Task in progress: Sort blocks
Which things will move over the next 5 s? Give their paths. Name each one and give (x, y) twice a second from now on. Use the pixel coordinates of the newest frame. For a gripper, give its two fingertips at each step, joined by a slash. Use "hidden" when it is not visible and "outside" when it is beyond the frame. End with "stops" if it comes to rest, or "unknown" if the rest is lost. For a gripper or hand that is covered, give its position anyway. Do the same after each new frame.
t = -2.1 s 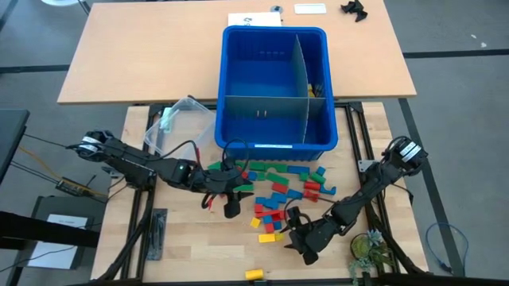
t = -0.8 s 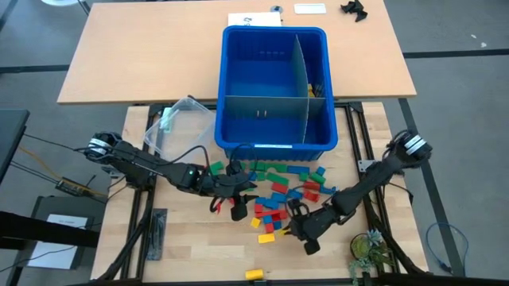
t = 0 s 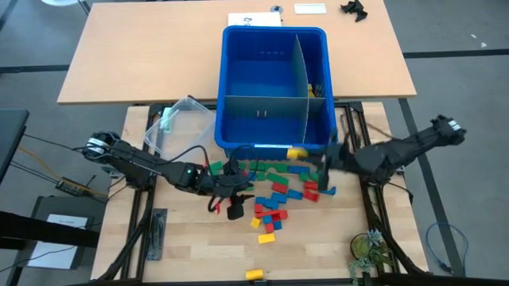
yellow notched block: (297, 153) (318, 83) (317, 81) hidden hidden hidden hidden hidden hidden hidden hidden
yellow triangular block: (255, 222) (255, 222) (255, 222) (255, 222) hidden hidden hidden hidden (266, 228) (265, 227) (266, 221)
robot's left gripper: (253, 186)/(254, 196) (253, 184)/(254, 194) (253, 184)/(254, 194) (253, 185)/(255, 194) (256, 215)/(256, 225) (257, 217)/(255, 226) (258, 216)/(256, 225) (263, 221)/(262, 230) (266, 222)/(265, 231) (270, 228)/(269, 228) (267, 219)/(267, 219)
robot's right gripper: (299, 152)/(300, 150) (320, 83)/(321, 82) (317, 81)/(318, 81) (313, 90)/(322, 83) (315, 157)/(316, 147) (302, 172)/(303, 162) (293, 180)/(294, 170) (292, 183)/(293, 173) stops

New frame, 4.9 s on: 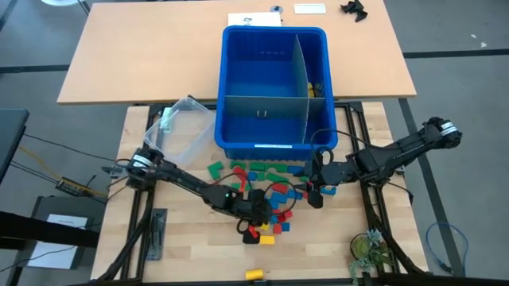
yellow triangular block: (265, 226) (270, 205) (278, 199) (280, 202) (281, 203) (280, 200) (278, 194) (274, 178) (280, 129) (307, 79) hidden
robot's left gripper: (267, 222)/(267, 222) (270, 202)/(270, 202) (276, 199)/(276, 199) (276, 201)/(276, 201) (276, 200)/(276, 200) (275, 198)/(275, 198) (273, 183)/(274, 187) (255, 177)/(257, 193) (242, 184)/(244, 198) (241, 190)/(244, 202) (242, 188)/(245, 201)
robot's right gripper: (293, 186)/(294, 176) (286, 183)/(287, 173) (285, 208)/(280, 192) (280, 213)/(271, 198) (278, 209)/(270, 193) (277, 205)/(272, 195) (275, 201)/(271, 192) (273, 193)/(268, 183) (266, 135)/(268, 125) (303, 83)/(310, 77) (314, 77)/(325, 70)

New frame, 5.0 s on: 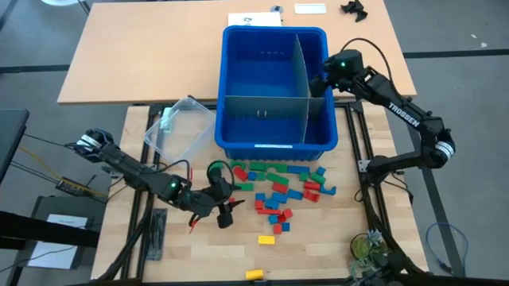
yellow rectangular block: (266, 240) (266, 240) (266, 240) (266, 240) (266, 240) (268, 232) (274, 193) (280, 154) (316, 79) hidden hidden
robot's left gripper: (242, 188)/(245, 201) (244, 192)/(246, 205) (244, 193)/(246, 206) (244, 194)/(246, 206) (244, 192)/(247, 205) (244, 193)/(247, 205) (247, 193)/(250, 205) (247, 192)/(250, 205) (248, 192)/(250, 205) (248, 192)/(250, 205) (248, 197)/(250, 210)
robot's right gripper: (314, 77)/(325, 70) (302, 123)/(307, 110) (286, 193)/(284, 176) (269, 230)/(265, 214) (269, 248)/(265, 233) (266, 246)/(265, 232) (265, 238)/(264, 231) (279, 155)/(282, 148) (313, 82)/(319, 78) (311, 82)/(320, 77) (304, 123)/(311, 110)

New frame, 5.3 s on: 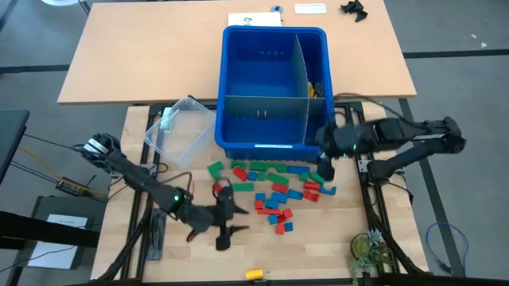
yellow cylinder block: (254, 275) (254, 275) (255, 274) (255, 274) (256, 269) (263, 259) (275, 257) (286, 259) (295, 261) (302, 262) (301, 262)
robot's left gripper: (249, 214)/(249, 228) (258, 253)/(255, 267) (254, 261)/(251, 275) (255, 268)/(252, 281) (252, 260)/(249, 272) (255, 243)/(253, 255) (278, 249)/(271, 260) (287, 254)/(278, 262) (290, 239)/(283, 249) (284, 238)/(279, 250) (280, 236)/(277, 249)
robot's right gripper: (303, 159)/(305, 145) (300, 187)/(301, 173) (301, 191)/(302, 177) (301, 191)/(302, 177) (301, 191)/(302, 179) (302, 192)/(302, 180) (302, 192)/(302, 180) (303, 196)/(304, 184) (314, 228)/(313, 216) (316, 272)/(314, 261) (304, 271)/(303, 260)

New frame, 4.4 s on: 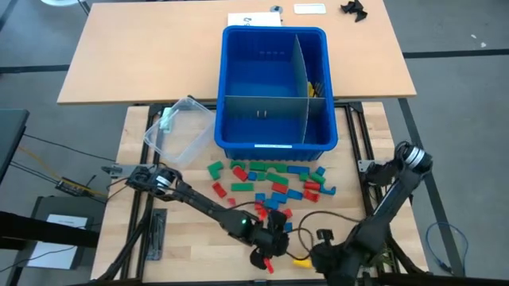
yellow cylinder block: (302, 262) (301, 262) hidden hidden hidden (304, 158) (306, 131) (309, 98) (310, 84) stops
robot's left gripper: (284, 236)/(279, 248) (280, 237)/(277, 249) (280, 237)/(278, 250) (281, 237)/(279, 250) (268, 225)/(267, 238) (251, 205)/(252, 216) (256, 221)/(256, 227) (267, 229)/(266, 233) (269, 228)/(268, 233) (259, 220)/(259, 223) (240, 202)/(240, 205)
robot's right gripper: (318, 273)/(316, 262) (305, 271)/(305, 261) (305, 263)/(305, 251) (304, 259)/(304, 251) (315, 257)/(314, 249) (304, 183)/(307, 176) (312, 98)/(318, 95) (312, 83)/(323, 80) (315, 118)/(326, 107) (302, 152)/(310, 137) (288, 174)/(295, 157)

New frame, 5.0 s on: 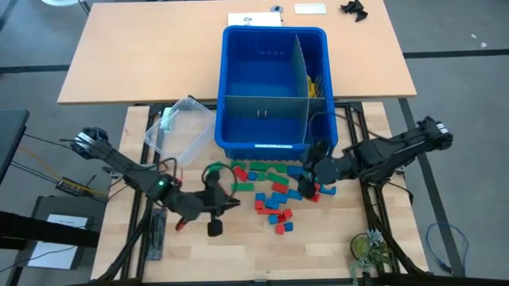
robot's left gripper: (240, 202)/(240, 205) (236, 194)/(237, 198) (223, 182)/(228, 194) (221, 186)/(226, 196) (221, 188)/(224, 195) (226, 192)/(226, 194) (253, 168)/(253, 170) (257, 94)/(258, 96) (244, 71)/(248, 76) (243, 87)/(248, 97) (233, 151)/(234, 163)
robot's right gripper: (288, 174)/(295, 157) (280, 194)/(285, 177) (271, 209)/(276, 191) (276, 227)/(282, 210) (280, 238)/(286, 222) (279, 241)/(284, 225) (278, 240)/(284, 223) (278, 236)/(284, 221) stops

